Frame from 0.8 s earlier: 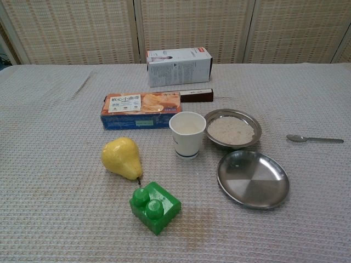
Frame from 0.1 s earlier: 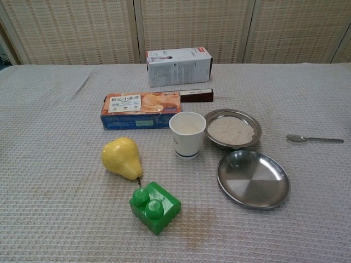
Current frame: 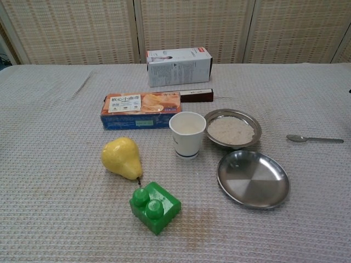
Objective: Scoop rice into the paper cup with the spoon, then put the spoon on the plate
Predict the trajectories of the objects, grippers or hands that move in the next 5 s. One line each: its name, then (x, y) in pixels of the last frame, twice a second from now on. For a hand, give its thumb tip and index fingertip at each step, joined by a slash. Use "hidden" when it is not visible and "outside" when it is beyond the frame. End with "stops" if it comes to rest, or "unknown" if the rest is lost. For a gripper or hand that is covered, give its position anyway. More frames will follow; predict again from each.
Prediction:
small metal spoon: (314, 139) (314, 139) (314, 139) (314, 140) (314, 139) (312, 130) (282, 106) (251, 109) (240, 118) (240, 123) (247, 120)
five-fingered robot hand: outside outside (318, 141)/(314, 135) (315, 143)/(312, 138) (314, 142)/(313, 137) (313, 133)/(311, 128) (285, 108)/(283, 103) (259, 106)/(255, 103) (248, 117)/(244, 113) (247, 122)/(243, 118) (253, 120)/(251, 117)

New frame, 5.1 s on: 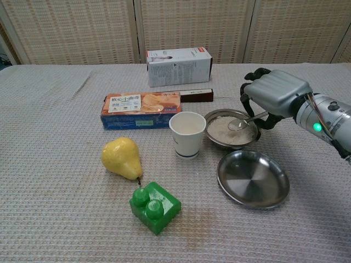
small metal spoon: (249, 120) (246, 117) (229, 99) (206, 104) (193, 112) (193, 112) (193, 112) (214, 104) (252, 146) (259, 171) (252, 173)
five-fingered robot hand: (254, 121)/(252, 117) (251, 118)/(248, 113) (233, 101)/(230, 96) (213, 103)/(211, 99) (202, 108)/(199, 104) (199, 111)/(194, 106) (198, 112)/(192, 107) (223, 100)/(219, 95) (260, 145)/(256, 140) (276, 173)/(257, 153) (311, 158)/(279, 110)

